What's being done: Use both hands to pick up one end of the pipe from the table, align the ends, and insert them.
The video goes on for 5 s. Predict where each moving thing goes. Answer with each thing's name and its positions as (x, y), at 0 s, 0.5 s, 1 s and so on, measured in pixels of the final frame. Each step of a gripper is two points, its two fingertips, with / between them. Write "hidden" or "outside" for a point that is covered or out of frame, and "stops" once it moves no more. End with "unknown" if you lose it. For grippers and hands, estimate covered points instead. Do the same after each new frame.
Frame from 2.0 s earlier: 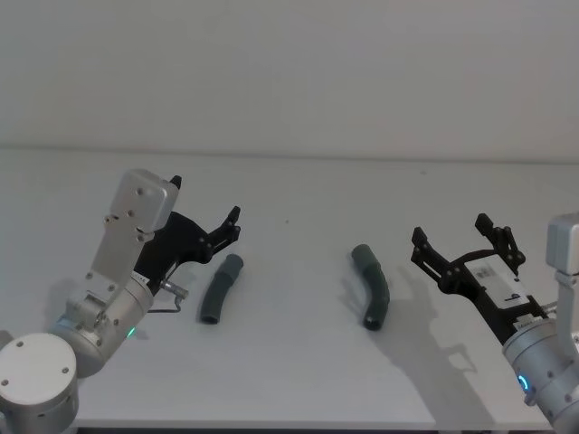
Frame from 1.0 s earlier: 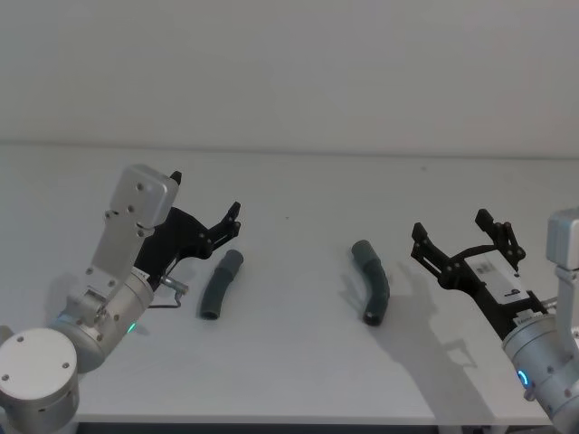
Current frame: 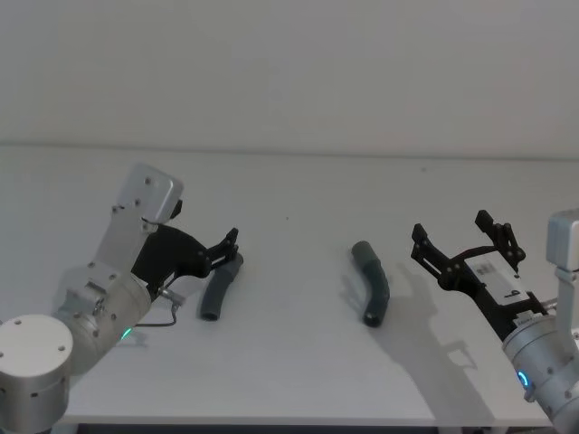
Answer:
robot's left gripper: (179, 203)/(232, 233) (174, 226)/(225, 254) (181, 232)/(230, 259) (185, 238)/(233, 265) (188, 237)/(236, 263) (192, 241)/(239, 266) (197, 244)/(245, 268) (200, 246)/(248, 268) (204, 249)/(246, 267) (215, 254)/(234, 263) (217, 255)/(232, 262)

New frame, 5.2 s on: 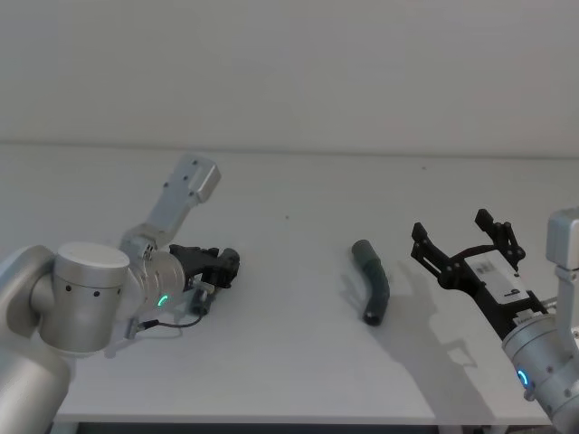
robot's right gripper: (420, 236)/(481, 222) (413, 247)/(472, 229) (401, 262)/(458, 242) (378, 267)/(433, 247) (358, 274)/(411, 253) (343, 284)/(393, 261) (342, 290)/(391, 267) (340, 293)/(387, 270) (343, 290)/(391, 268) (346, 294)/(393, 273) (349, 295)/(394, 275)

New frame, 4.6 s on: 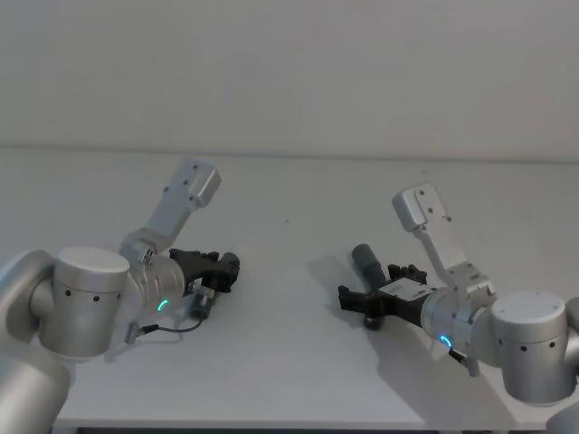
dark hose with white connector: (218, 280) (218, 280) (218, 279) (218, 277) (221, 270) (233, 249) (238, 245) (239, 255) (242, 267) (244, 279) (244, 288)
dark curved hose with wide socket: (375, 286) (375, 286) (368, 286) (369, 285) (370, 278) (373, 256) (385, 248) (398, 265) (399, 285) (396, 301) (391, 300)
robot's left gripper: (217, 255)/(232, 262) (217, 255)/(232, 262) (217, 255)/(232, 262) (217, 255)/(232, 262) (218, 254)/(233, 261) (232, 224)/(248, 232) (242, 215)/(258, 225) (243, 226)/(257, 237) (251, 236)/(263, 250) (259, 251)/(268, 267) (261, 265)/(269, 281)
robot's right gripper: (347, 295)/(393, 274) (350, 294)/(393, 276) (360, 290)/(383, 281) (366, 288)/(379, 283) (366, 285)/(379, 280) (370, 258)/(382, 252) (379, 244)/(391, 235) (393, 263)/(401, 251) (396, 291)/(401, 276) (391, 302)/(395, 287) (386, 302)/(389, 286)

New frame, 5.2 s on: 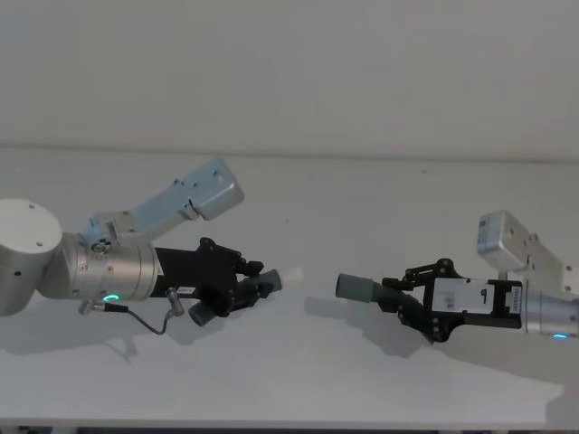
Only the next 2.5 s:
dark hose with white connector: (243, 291) (246, 293) (251, 297) (255, 301) (261, 302) (264, 299)
dark curved hose with wide socket: (389, 300) (384, 303) (378, 306) (375, 306) (373, 306) (372, 297)
robot's left gripper: (262, 267)/(269, 283) (265, 269)/(272, 286) (270, 274)/(276, 291) (274, 278)/(280, 295) (280, 279)/(286, 297) (283, 282)/(289, 299)
robot's right gripper: (383, 302)/(387, 287) (378, 306)/(381, 290) (373, 309)/(376, 293) (370, 310)/(373, 294) (368, 311)/(370, 295) (366, 305)/(369, 290)

